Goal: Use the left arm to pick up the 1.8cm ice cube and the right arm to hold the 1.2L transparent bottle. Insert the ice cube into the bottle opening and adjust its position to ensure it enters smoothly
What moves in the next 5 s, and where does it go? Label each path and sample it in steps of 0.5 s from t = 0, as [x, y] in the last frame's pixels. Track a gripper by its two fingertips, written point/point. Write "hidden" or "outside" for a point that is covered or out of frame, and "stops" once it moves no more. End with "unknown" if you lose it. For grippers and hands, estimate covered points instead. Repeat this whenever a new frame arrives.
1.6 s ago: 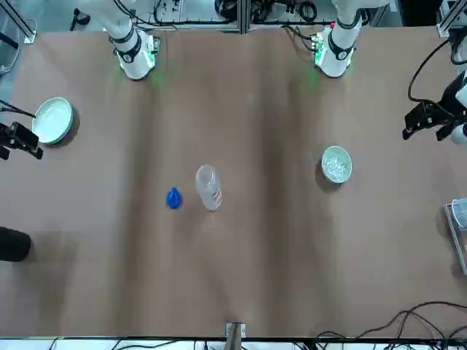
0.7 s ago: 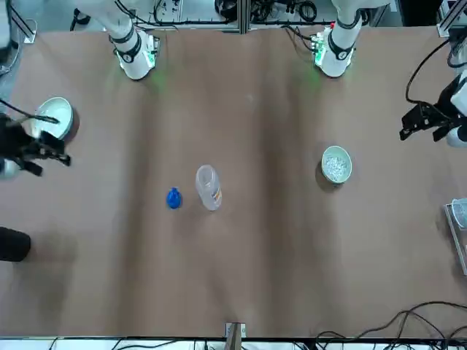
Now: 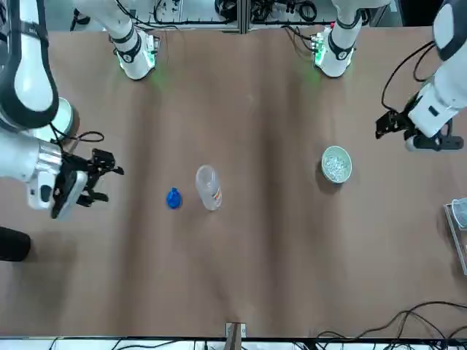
left gripper: [123, 173]/[107, 200] [147, 178]/[138, 206] [172, 182]/[168, 212] [191, 182]/[191, 211] [197, 177]/[201, 204] [200, 176]/[204, 203] stops
right gripper: [377, 138]/[406, 140] [362, 150]/[386, 153] [346, 163]/[365, 166] [334, 171]/[350, 174] [330, 169]/[343, 172] [328, 166]/[340, 171] [326, 166]/[338, 171] [326, 169]/[337, 172] [328, 169]/[335, 171] stops

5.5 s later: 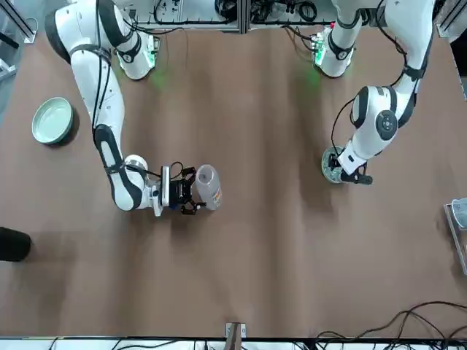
small clear ice cube: [333, 169] [338, 169] [329, 168] [311, 167] [296, 167] hidden hidden hidden hidden hidden hidden
right gripper: [331, 169]/[336, 171] [335, 169]/[340, 170] [326, 168]/[331, 169] [308, 167]/[313, 168] [287, 167]/[291, 167] [251, 165]/[255, 165] [215, 163]/[219, 163] [198, 168]/[202, 168] stops

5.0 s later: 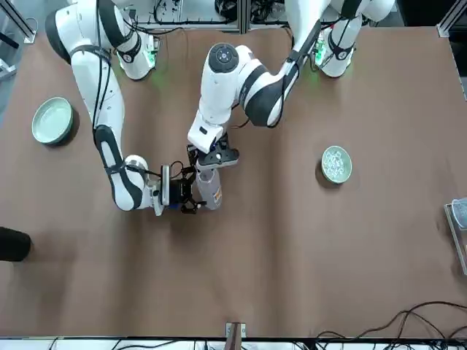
left gripper: [201, 176]/[207, 203] [201, 176]/[207, 203] [201, 176]/[207, 203] [201, 176]/[206, 203] [196, 179]/[198, 208] [179, 184]/[180, 213] [150, 190]/[152, 222] [125, 176]/[122, 211] [98, 176]/[81, 206] [56, 164]/[27, 176] [36, 135]/[5, 133]
right gripper: [198, 170]/[203, 171] [198, 170]/[203, 171] [195, 170]/[207, 171] [197, 174]/[215, 176] [238, 173]/[261, 176] [290, 158]/[319, 161] [336, 141]/[366, 144] [363, 119]/[395, 122] [379, 115]/[409, 121] [396, 133]/[429, 138] [393, 143]/[426, 147]

